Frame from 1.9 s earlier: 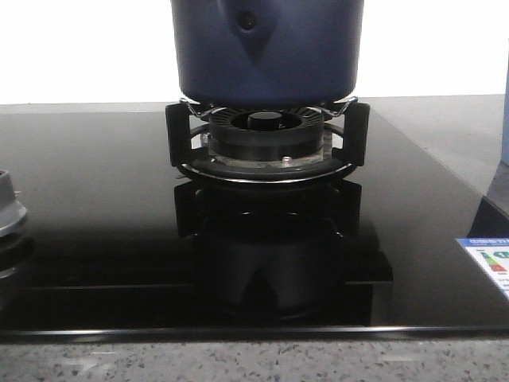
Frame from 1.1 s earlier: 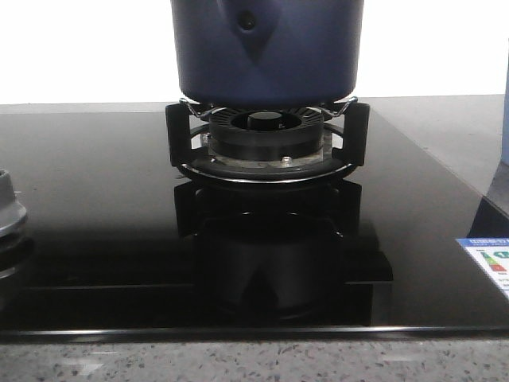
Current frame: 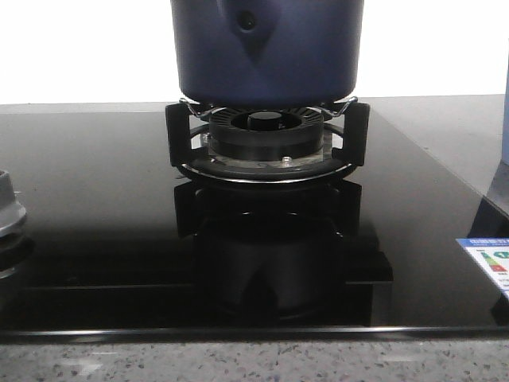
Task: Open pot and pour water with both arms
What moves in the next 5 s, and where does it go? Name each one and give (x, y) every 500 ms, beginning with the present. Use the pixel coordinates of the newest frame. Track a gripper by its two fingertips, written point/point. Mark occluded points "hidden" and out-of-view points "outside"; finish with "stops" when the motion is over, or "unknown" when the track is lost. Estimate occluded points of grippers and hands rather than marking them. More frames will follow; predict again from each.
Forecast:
light blue cup: (506, 110) (504, 108) (504, 108) (507, 124) (507, 125) (507, 118) (507, 111) (507, 78) hidden hidden hidden
right gripper: outside outside (506, 92)/(507, 89) outside (502, 85)/(507, 83) (491, 96)/(507, 89) (491, 87)/(507, 82) (500, 41)/(507, 40) outside outside outside

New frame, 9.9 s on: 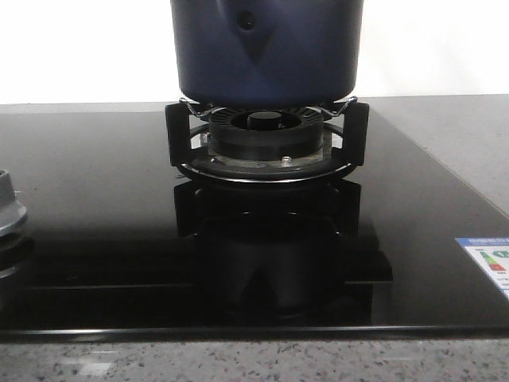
light blue cup: hidden hidden hidden (500, 57) (499, 71) (498, 88) (503, 106) (507, 131) hidden hidden hidden
right gripper: outside outside outside (489, 85)/(507, 80) (486, 95)/(507, 88) (482, 106)/(507, 98) (483, 103)/(507, 98) (505, 68)/(507, 78) outside outside outside

